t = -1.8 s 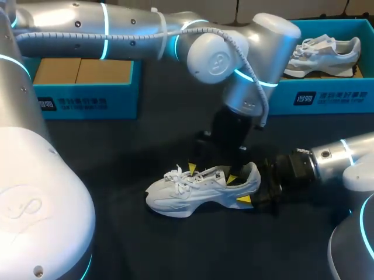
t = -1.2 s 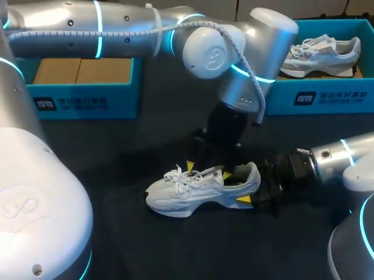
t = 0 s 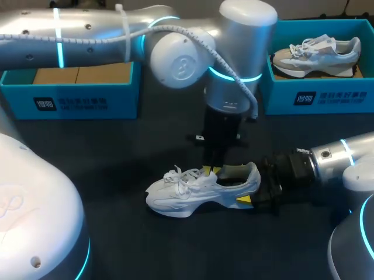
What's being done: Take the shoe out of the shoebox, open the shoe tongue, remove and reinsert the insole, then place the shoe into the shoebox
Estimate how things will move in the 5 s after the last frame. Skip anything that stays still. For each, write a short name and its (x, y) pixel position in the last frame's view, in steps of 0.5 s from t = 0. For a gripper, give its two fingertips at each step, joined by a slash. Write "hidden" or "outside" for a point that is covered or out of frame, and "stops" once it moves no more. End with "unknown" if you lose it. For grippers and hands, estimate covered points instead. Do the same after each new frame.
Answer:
robot's left gripper: (209, 173)/(211, 174) (193, 174)/(195, 174) (166, 183)/(168, 183) (157, 193)/(161, 192) (153, 176)/(169, 173) (179, 142)/(185, 143) (199, 146)/(200, 147) (202, 148)/(202, 148) (212, 166)/(212, 167) (213, 166)/(213, 167) (217, 181)/(217, 181)

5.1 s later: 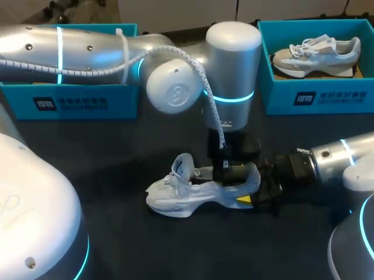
blue insole: (206, 191) (206, 192) (206, 192) (206, 192) (206, 191) (206, 189) (206, 189) (206, 186) (207, 184) (209, 183) (210, 181)
robot's left gripper: (217, 186)/(217, 186) (216, 198)/(216, 199) (216, 198)/(216, 199) (215, 192)/(215, 204) (214, 186)/(214, 196) (213, 183)/(213, 185) (217, 180)/(217, 181) (216, 175)/(216, 176) (213, 169)/(213, 170) (217, 163)/(218, 166) (228, 160)/(230, 172)

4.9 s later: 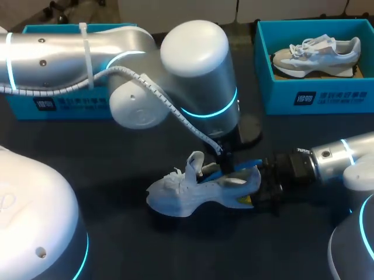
robot's left gripper: (226, 159)/(228, 171) (229, 165)/(230, 176) (229, 164)/(230, 171) (238, 168)/(238, 169) (238, 156)/(239, 160) (229, 142)/(230, 152) (232, 149)/(233, 161) (236, 154)/(237, 165) (237, 159)/(237, 170) (242, 160)/(242, 160) (238, 153)/(238, 154)

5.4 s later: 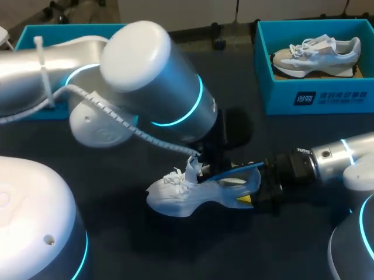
blue insole: (211, 181) (211, 181) (211, 181) (211, 181) (211, 181) (212, 180) (216, 173) (226, 157) (235, 137) (242, 119) (248, 100)
robot's left gripper: (228, 151)/(230, 166) (222, 161)/(222, 177) (220, 164)/(221, 182) (225, 161)/(227, 185) (235, 164)/(237, 180) (239, 165)/(240, 173) (244, 160)/(244, 162) (256, 138)/(257, 140) (269, 112)/(269, 114) (268, 93)/(269, 95) (273, 83)/(273, 85)

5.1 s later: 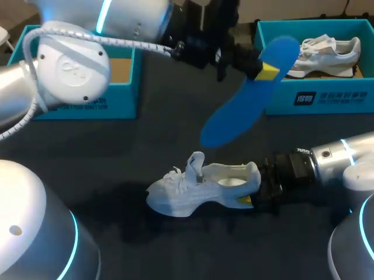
blue insole: (250, 96) (238, 83) (226, 70) (208, 62) (196, 70) (191, 75) (188, 79) stops
robot's left gripper: (275, 73)/(275, 75) (262, 38)/(263, 39) (243, 40)/(243, 41) (228, 13)/(229, 14) (212, 17)/(213, 18) (204, 19)/(204, 20) (198, 28)/(198, 29) stops
robot's right gripper: (237, 199)/(233, 177) (237, 199)/(233, 177) (237, 199)/(233, 177) (237, 199)/(233, 177) (237, 199)/(233, 177) (237, 199)/(233, 177) (239, 199)/(235, 173) (249, 195)/(244, 168) (251, 192)/(245, 165) (249, 193)/(242, 165) (249, 189)/(243, 162)

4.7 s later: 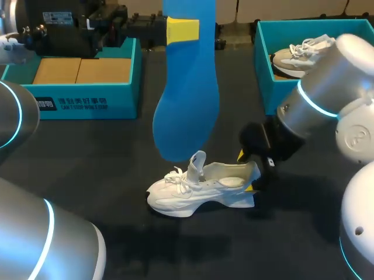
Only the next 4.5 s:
robot's right gripper: (248, 191)/(241, 163) (249, 190)/(242, 163) (244, 189)/(237, 161) (234, 178)/(226, 151) (220, 184)/(214, 158) (218, 185)/(214, 163) (218, 174)/(217, 171) (222, 173)/(222, 172) (228, 178)/(229, 177) (224, 178)/(225, 177)

